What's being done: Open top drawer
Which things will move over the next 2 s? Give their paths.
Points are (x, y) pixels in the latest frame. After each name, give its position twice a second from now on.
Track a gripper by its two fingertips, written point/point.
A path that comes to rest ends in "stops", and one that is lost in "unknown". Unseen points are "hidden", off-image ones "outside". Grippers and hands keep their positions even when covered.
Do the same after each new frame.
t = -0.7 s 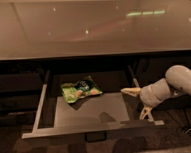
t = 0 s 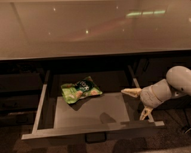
gray drawer with black handle: (91, 102) (92, 107) (93, 120) stops
green chip bag: (81, 91) (81, 96) (81, 110) stops
robot gripper: (121, 91)/(141, 120) (122, 99)/(142, 129) (123, 116)/(145, 150) (122, 110)/(144, 144) (121, 103)/(144, 137)

